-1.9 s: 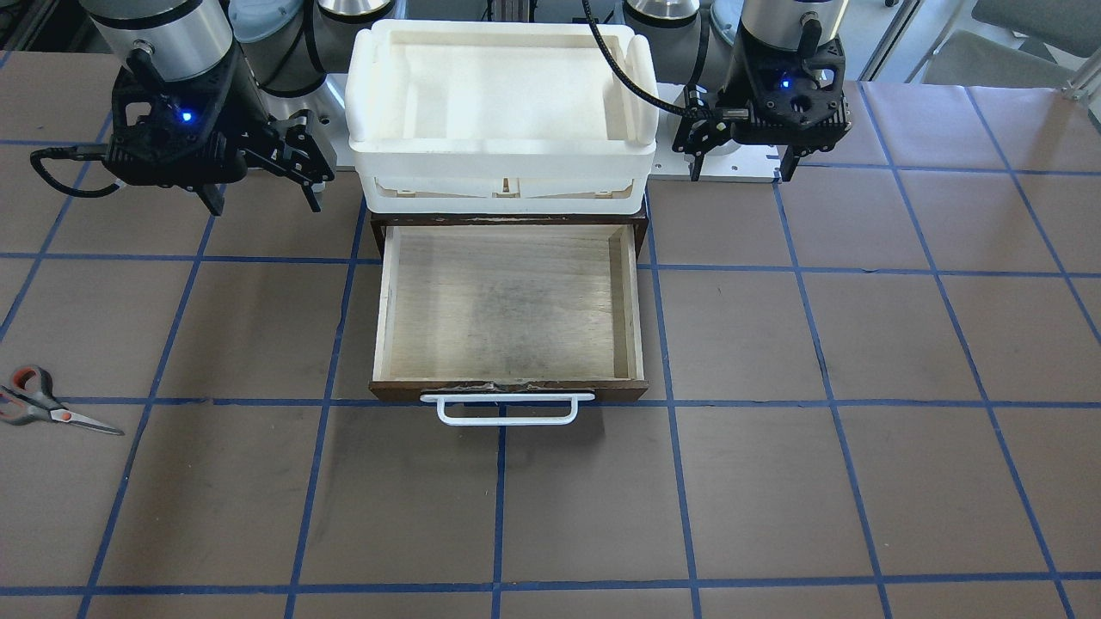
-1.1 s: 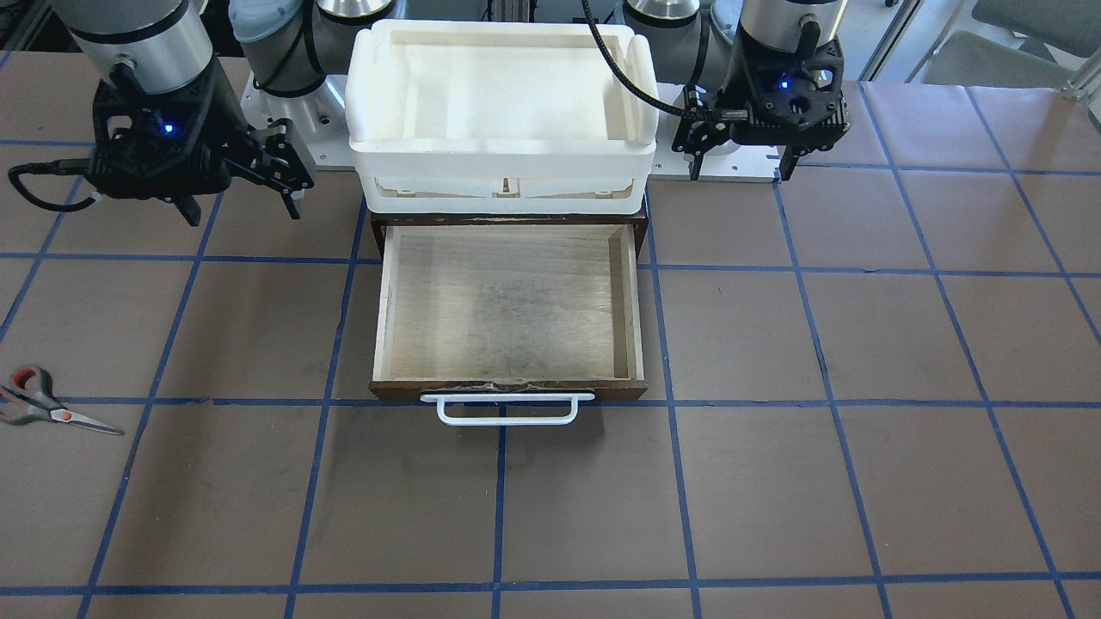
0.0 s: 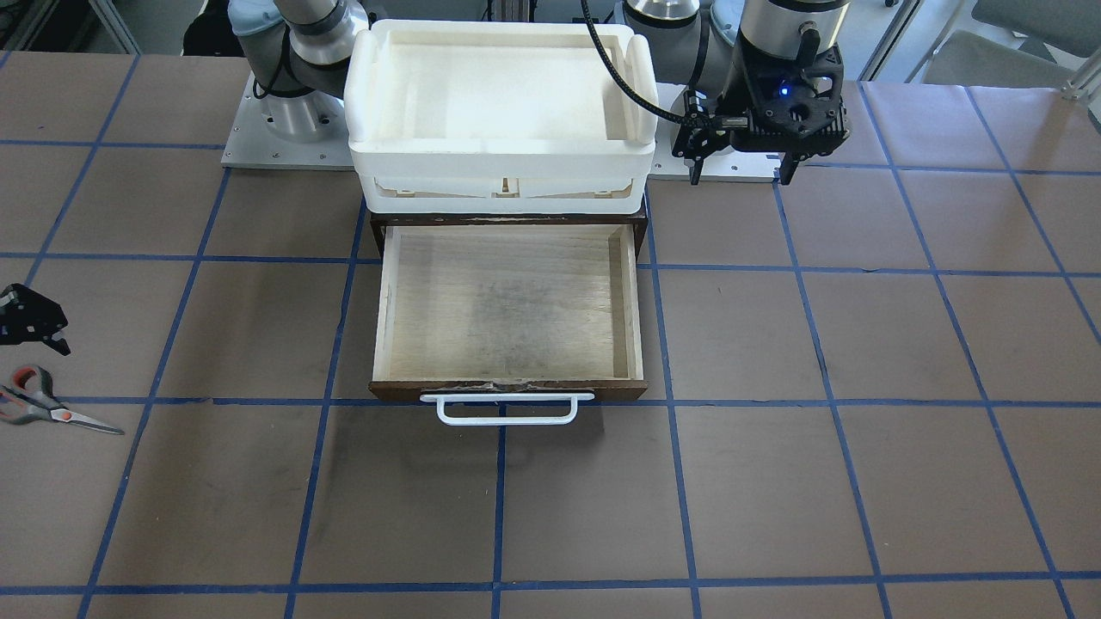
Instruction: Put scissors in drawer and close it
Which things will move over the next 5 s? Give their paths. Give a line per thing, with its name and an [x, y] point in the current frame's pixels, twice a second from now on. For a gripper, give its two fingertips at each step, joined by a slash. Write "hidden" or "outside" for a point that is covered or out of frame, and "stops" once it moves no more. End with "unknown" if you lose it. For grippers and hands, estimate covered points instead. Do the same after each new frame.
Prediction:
scissors with orange-grey handles: [48, 404] [48, 404] [48, 404] [48, 404] [48, 404] [48, 404] [41, 403] [13, 395] [152, 366] [285, 338] [384, 321]
left gripper: [0, 371]/[67, 352] [4, 401]/[68, 366] [8, 431]/[70, 379] [19, 444]/[74, 386] [35, 442]/[81, 388] [44, 429]/[68, 400] [45, 425]/[62, 406] outside outside [281, 347]/[286, 333] [386, 332]/[391, 318]
right gripper: [693, 184]/[784, 184] [686, 196]/[778, 198] [680, 207]/[772, 213] [676, 212]/[769, 219] [676, 210]/[771, 217] [675, 215]/[768, 222] [676, 215]/[771, 222] [678, 213]/[773, 220] [680, 208]/[774, 214] stops

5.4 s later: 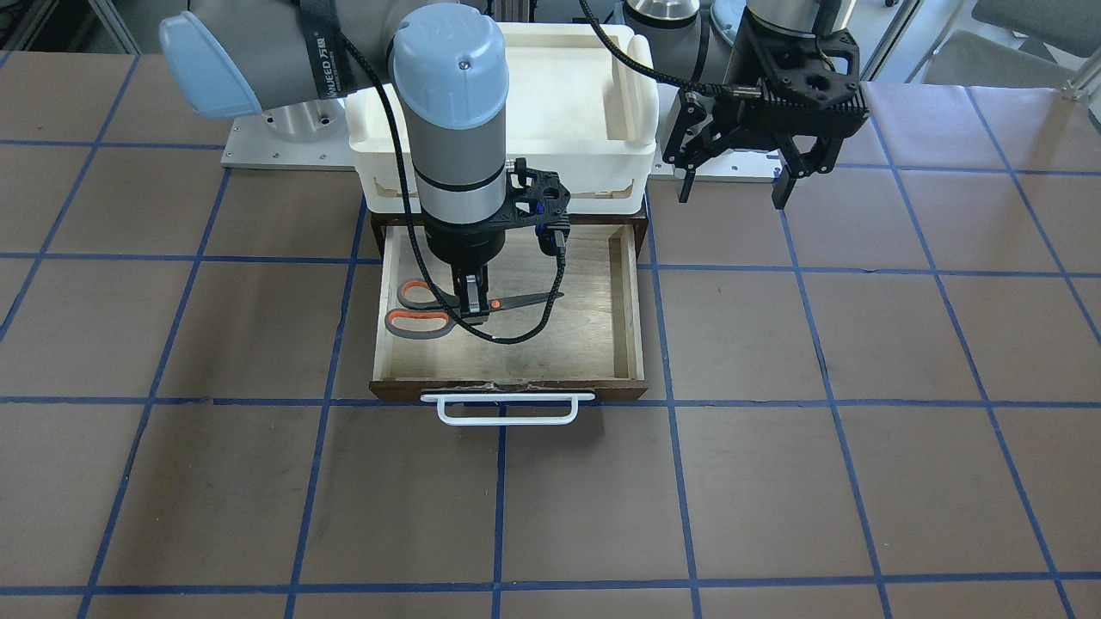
scissors with orange-grey handles: [465, 308] [468, 308] [484, 309] [499, 310] stops
left gripper: [471, 320]/[475, 306] [473, 318]/[475, 306] [490, 320]/[491, 307] [504, 322]/[506, 308] [504, 322]/[506, 309] [504, 323]/[506, 309] [476, 317]/[484, 303] [414, 304]/[436, 288] [353, 291]/[388, 273] [303, 265]/[360, 250] [258, 233]/[340, 224]
right gripper: [683, 201]/[778, 208] [683, 201]/[778, 208] [682, 201]/[778, 208] [682, 202]/[778, 209] [683, 204]/[780, 211] [684, 207]/[782, 214] [663, 235]/[760, 240] [616, 293]/[710, 295] [569, 351]/[661, 349] [533, 401]/[626, 398] [502, 448]/[599, 444]

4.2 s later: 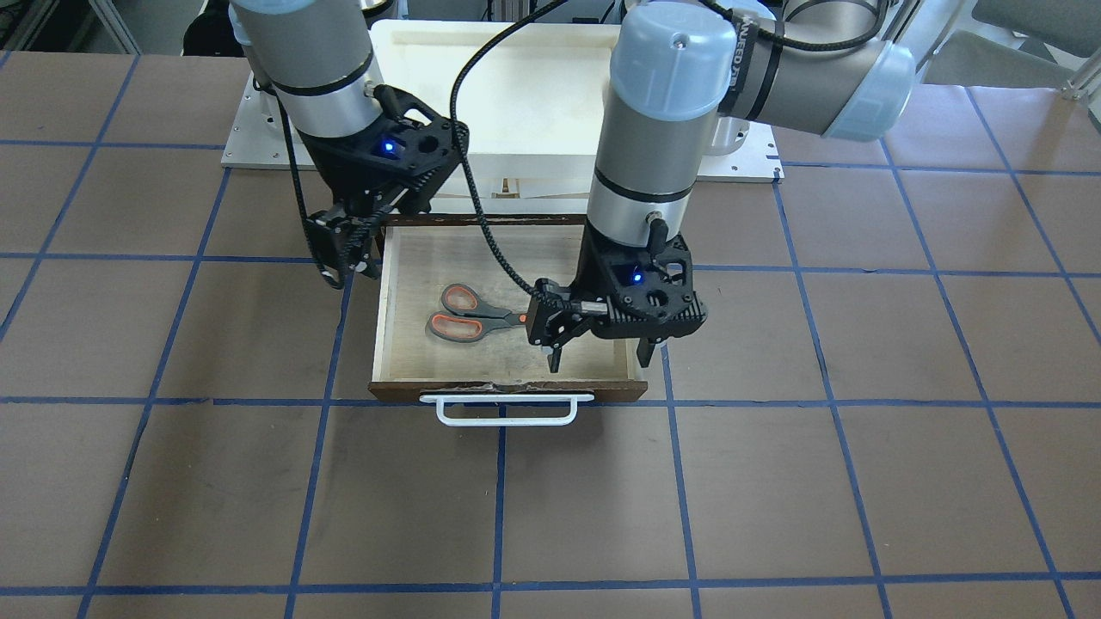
scissors with orange-grey handles: [499, 315] [499, 315] [499, 315] [499, 315] [499, 315] [499, 315] [499, 313] [499, 310] [499, 304] [499, 287] [499, 271]
wooden drawer with white handle: [507, 315] [507, 315] [507, 315] [507, 315] [507, 315] [507, 315] [507, 313] [507, 310] [507, 304] [507, 287] [507, 271]
left gripper: [334, 287]/[373, 268] [289, 255]/[353, 242] [244, 222]/[333, 216] [222, 203]/[322, 202] stops
right gripper: [554, 370]/[645, 366] [523, 416]/[617, 412] [492, 462]/[590, 459] [470, 484]/[568, 479] [457, 480]/[554, 474] [455, 470]/[551, 466] [454, 458]/[550, 455] [453, 445]/[549, 442] [452, 429]/[548, 426] [451, 406]/[547, 403] [449, 382]/[546, 381]

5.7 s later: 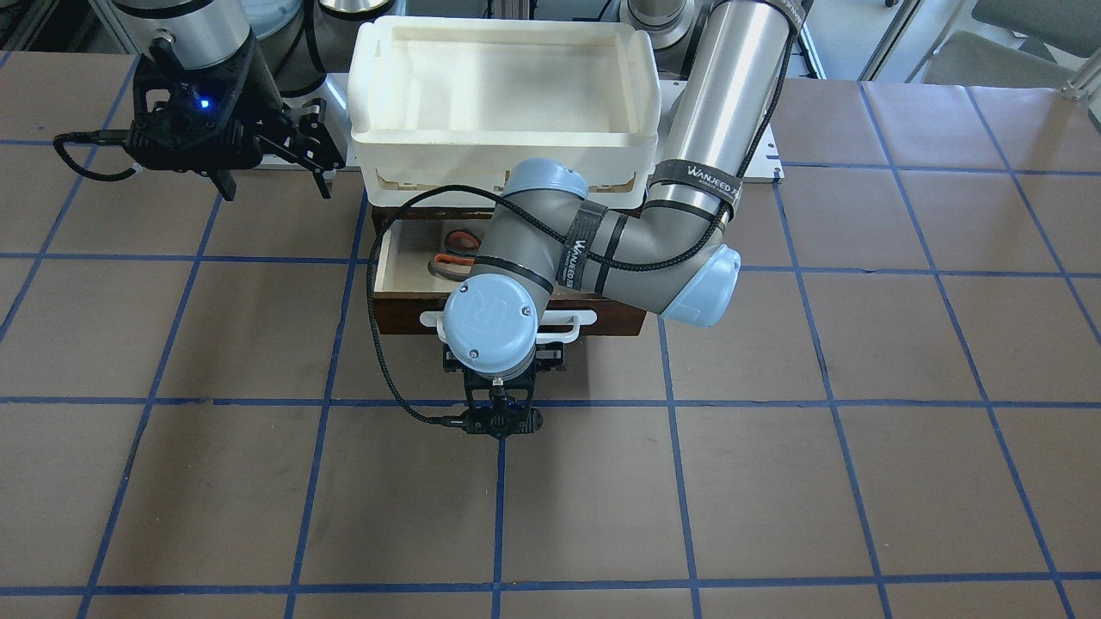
wooden drawer with white handle: [507, 256] [507, 252] [507, 244] [507, 242] [507, 246] [507, 249] [509, 229] [509, 220] stops
right gripper: [456, 361]/[552, 361] [450, 360]/[546, 360] [446, 354]/[543, 356] [443, 354]/[541, 358] [443, 360]/[539, 366] [442, 366]/[537, 373] [455, 314]/[549, 321] [463, 287]/[558, 290] [472, 281]/[566, 284] [482, 281]/[575, 285] [496, 268]/[589, 273]

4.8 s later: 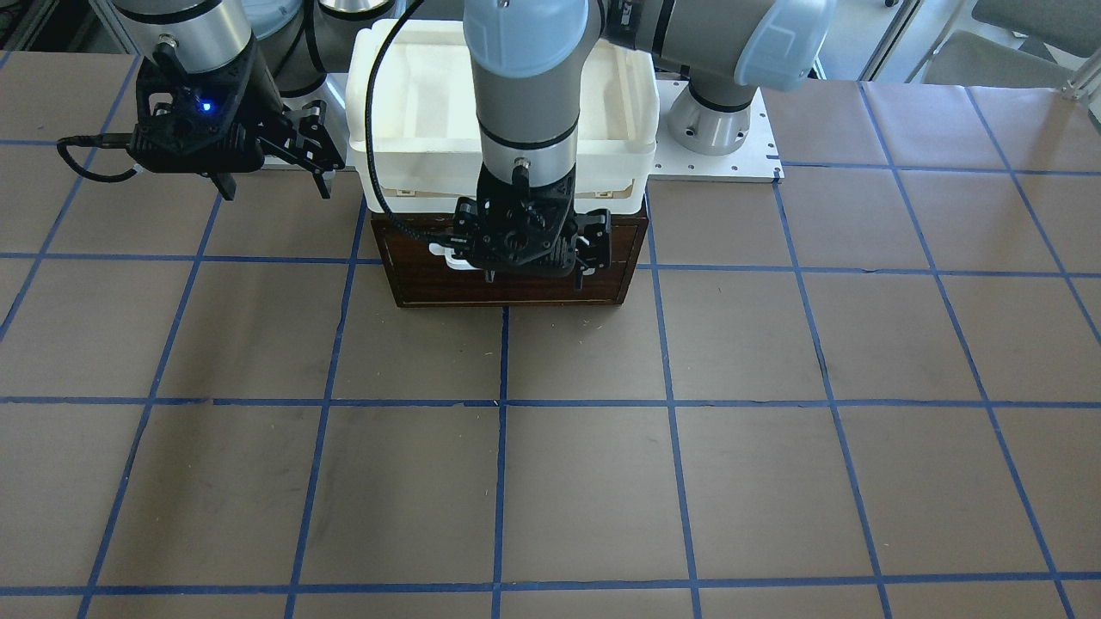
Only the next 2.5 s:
right gripper: [489, 280]/[581, 285] [513, 238]/[608, 244] [563, 223]/[658, 229] [616, 211]/[711, 219] [670, 200]/[764, 208] [696, 198]/[788, 205]

